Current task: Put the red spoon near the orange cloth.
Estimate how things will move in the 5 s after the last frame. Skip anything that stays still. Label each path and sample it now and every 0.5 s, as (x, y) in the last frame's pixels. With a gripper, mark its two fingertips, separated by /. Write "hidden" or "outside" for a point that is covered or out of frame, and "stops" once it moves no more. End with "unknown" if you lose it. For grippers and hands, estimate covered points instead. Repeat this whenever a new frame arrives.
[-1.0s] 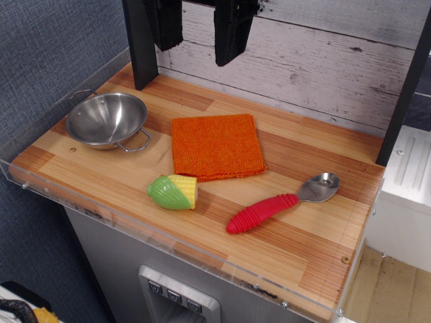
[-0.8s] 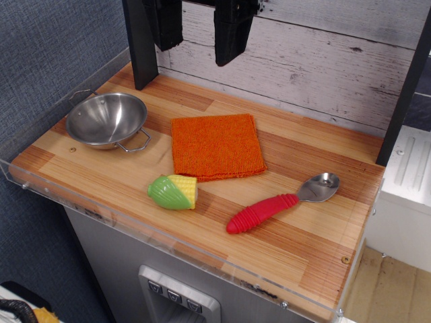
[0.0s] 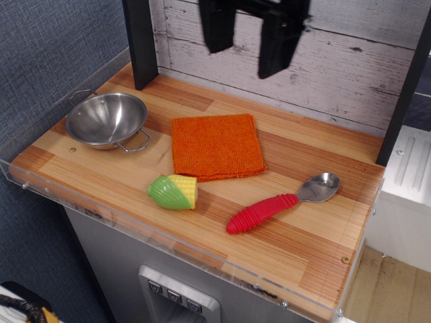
red-handled spoon: (283, 203) (283, 203) (283, 203) (283, 203) (283, 203) (282, 202) (287, 207) (285, 205) (287, 206) (321, 151) (290, 106)
black robot gripper: (220, 48)/(271, 73) (250, 88)/(291, 126) (272, 143)/(304, 192) (281, 177)/(311, 223) (277, 193)/(302, 240) (265, 199)/(288, 238) (247, 200)/(270, 233) (260, 204)/(273, 226) (261, 204)/(274, 227) (291, 150)/(306, 175) (261, 109)/(280, 132)

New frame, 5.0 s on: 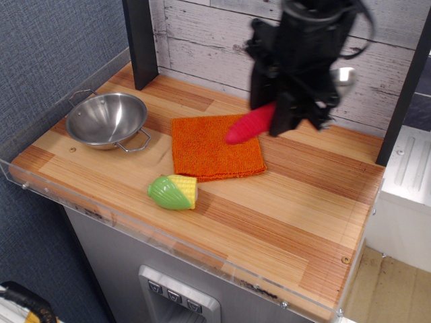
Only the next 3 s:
red-handled spoon: (290, 106) (237, 99) (189, 92) (163, 88) (164, 120) (168, 135) (172, 150)
black robot gripper: (261, 109)/(280, 132) (210, 104)/(231, 123) (164, 97)/(187, 114) (139, 94)/(161, 108) (141, 126)/(162, 137) (142, 139)/(170, 151) (143, 151)/(178, 165)

